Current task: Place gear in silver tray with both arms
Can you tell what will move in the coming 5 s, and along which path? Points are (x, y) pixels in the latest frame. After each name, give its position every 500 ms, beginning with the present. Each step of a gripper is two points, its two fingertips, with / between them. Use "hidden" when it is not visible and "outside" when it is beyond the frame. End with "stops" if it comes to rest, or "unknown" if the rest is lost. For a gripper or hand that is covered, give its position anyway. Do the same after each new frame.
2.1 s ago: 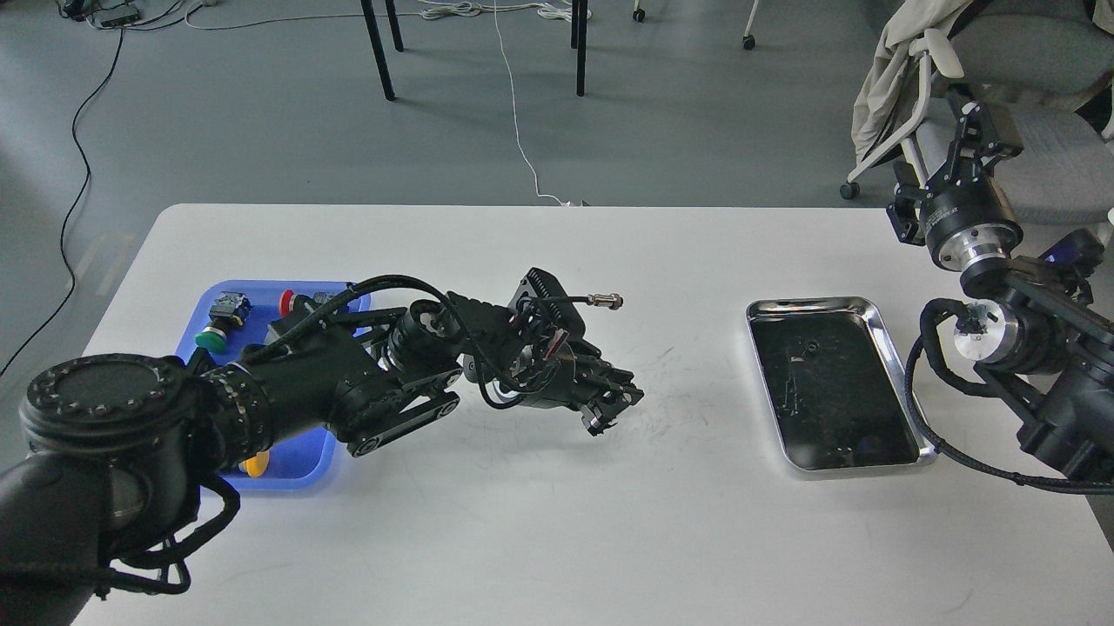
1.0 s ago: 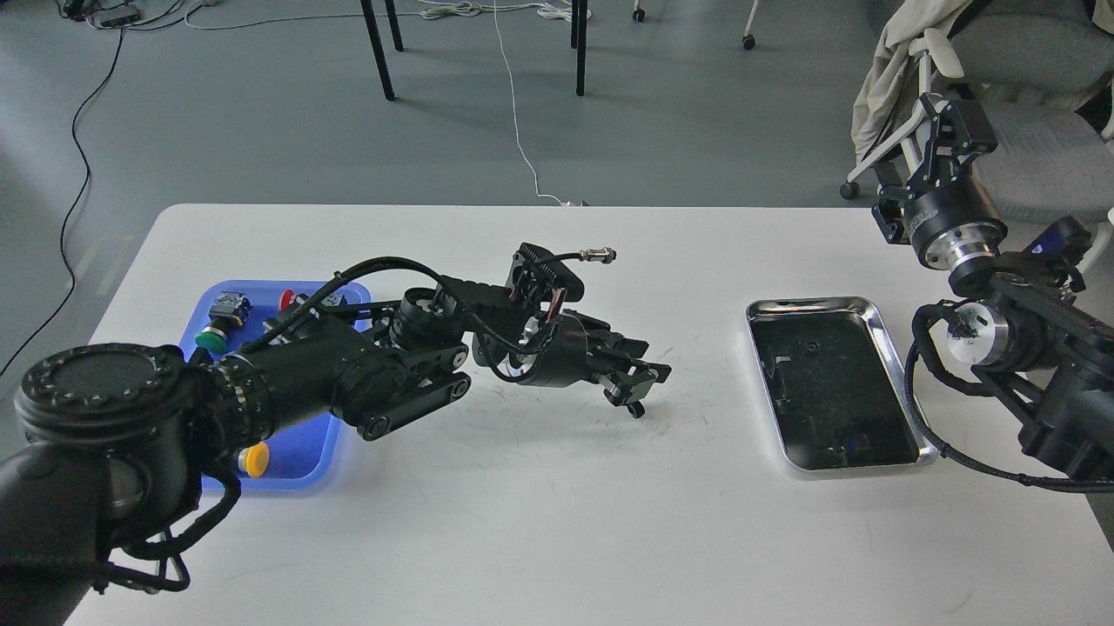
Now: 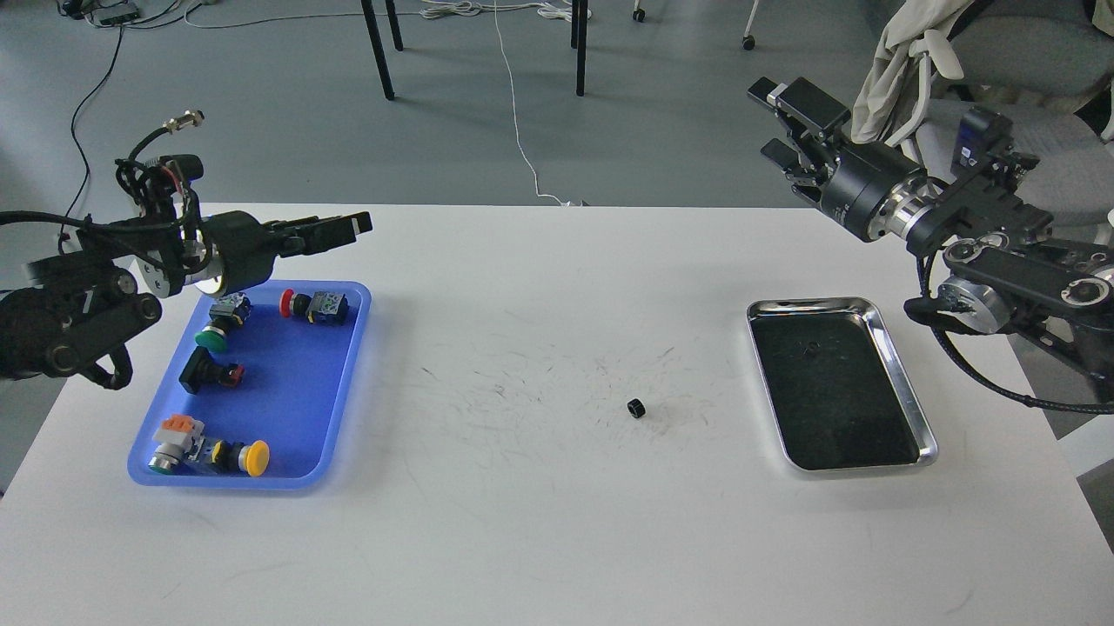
robot's left gripper: (375, 213)/(329, 219) (282, 201)/(247, 233) (229, 170)/(218, 224) (211, 119)/(237, 184) (201, 121)/(242, 185) (212, 136)/(250, 198) (205, 134)/(244, 196) (203, 134)/(242, 196) (202, 138)/(241, 200) stops
robot's right gripper: (758, 84)/(767, 141) (665, 202)/(707, 214) (631, 307)/(671, 276) (637, 353)/(670, 304) (636, 373)/(664, 321) (649, 412)/(662, 357) (639, 436)/(649, 386) (644, 434)/(655, 390) (633, 434)/(641, 399) (635, 419)/(641, 396) (631, 418)/(634, 406)

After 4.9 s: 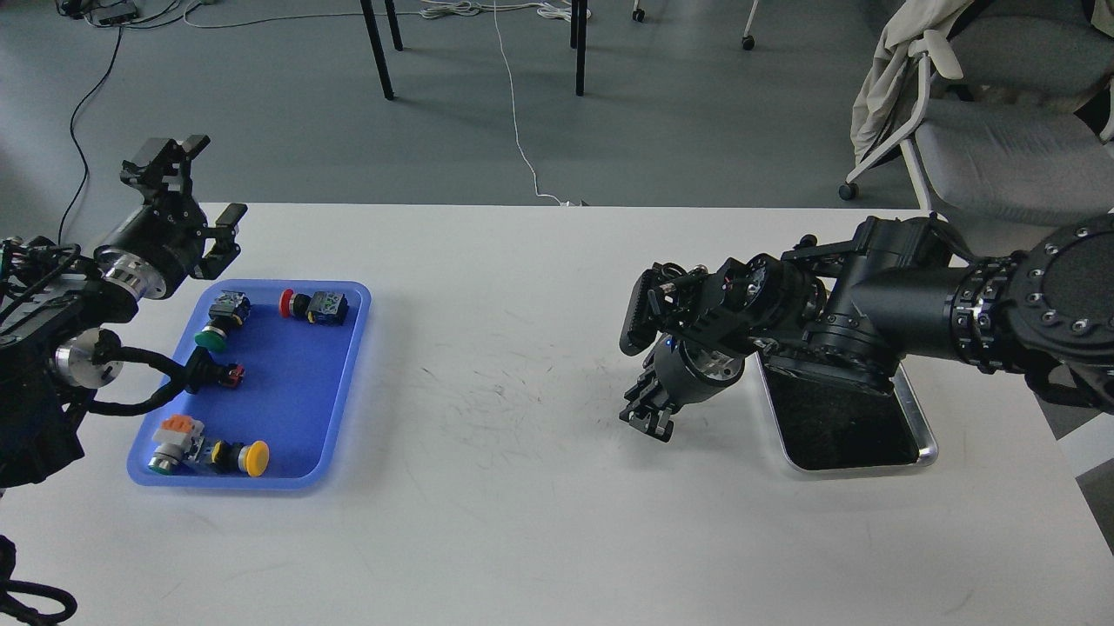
small black gear: (632, 410) (632, 401) (693, 338) (766, 314) (792, 353) (819, 377) (831, 385) (829, 396) stops
robot's left gripper: (196, 144)/(235, 206) (196, 146)/(235, 208) (202, 153)/(239, 214) (205, 155)/(240, 216) (204, 159)/(238, 220) (213, 172)/(243, 232) (216, 175)/(245, 235) (221, 177)/(249, 237) stops
robot's right gripper: (630, 420)/(634, 405) (632, 405)/(632, 404) (687, 340)/(687, 339) (770, 313)/(771, 312) (788, 351)/(789, 351) (819, 378)/(820, 377) (829, 384)/(830, 384) (824, 394)/(832, 395) (823, 372)/(849, 376) (817, 280)/(851, 298) (836, 179)/(848, 224)

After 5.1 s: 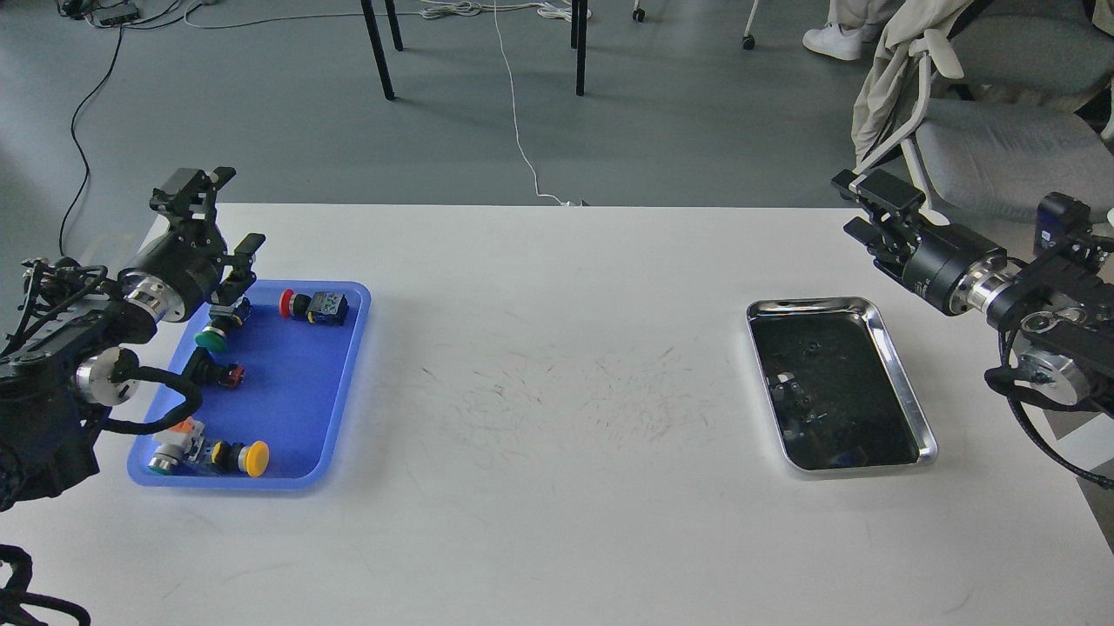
robot's left gripper: (217, 170)/(250, 231) (188, 108)/(237, 170) (237, 91)/(291, 151) (358, 133)/(390, 197) (355, 134)/(387, 199) (305, 139)/(340, 204) (323, 166)/(347, 237) (278, 162)/(307, 230) (277, 158)/(312, 224) (266, 151)/(308, 215) (275, 150)/(314, 215)
robot's right gripper: (842, 169)/(851, 220) (815, 121)/(803, 181) (811, 118)/(787, 182) (786, 123)/(764, 188) (775, 113)/(749, 178) (823, 125)/(789, 189) (844, 113)/(804, 180) (892, 113)/(848, 178) (934, 104)/(882, 165) (905, 110)/(854, 169) (888, 107)/(838, 167)

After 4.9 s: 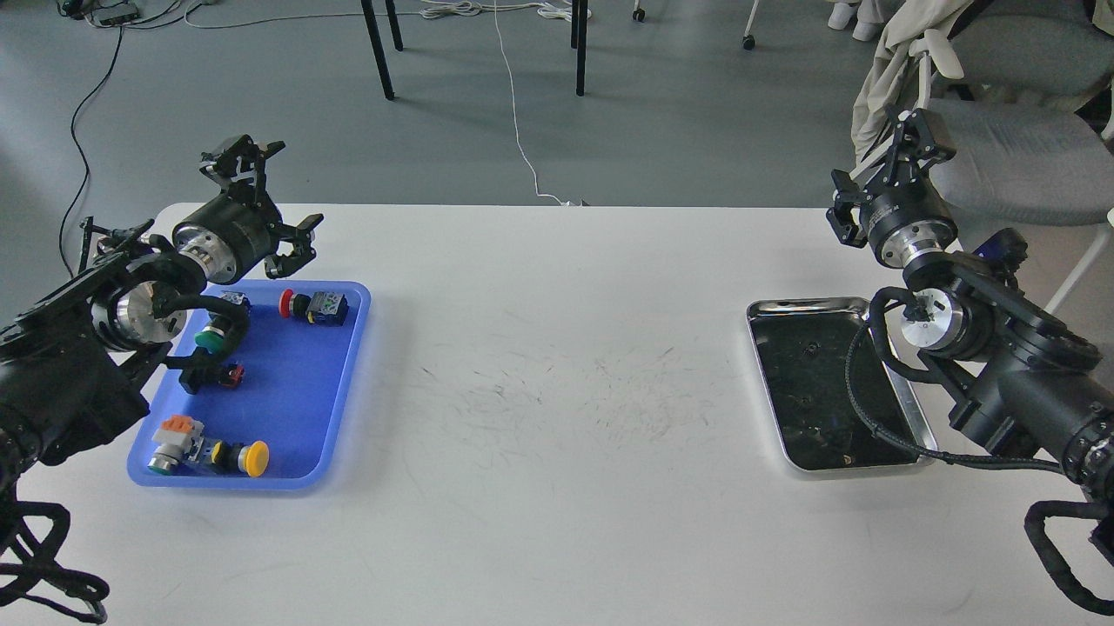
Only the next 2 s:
robot's left gripper: (275, 150)/(314, 215) (284, 144)/(322, 210) (281, 97)/(322, 167) (282, 101)/(322, 171) (286, 118)/(323, 186)
robot's right gripper: (890, 108)/(839, 167) (842, 91)/(793, 153) (838, 91)/(789, 153) (842, 72)/(792, 135) (843, 82)/(793, 144)

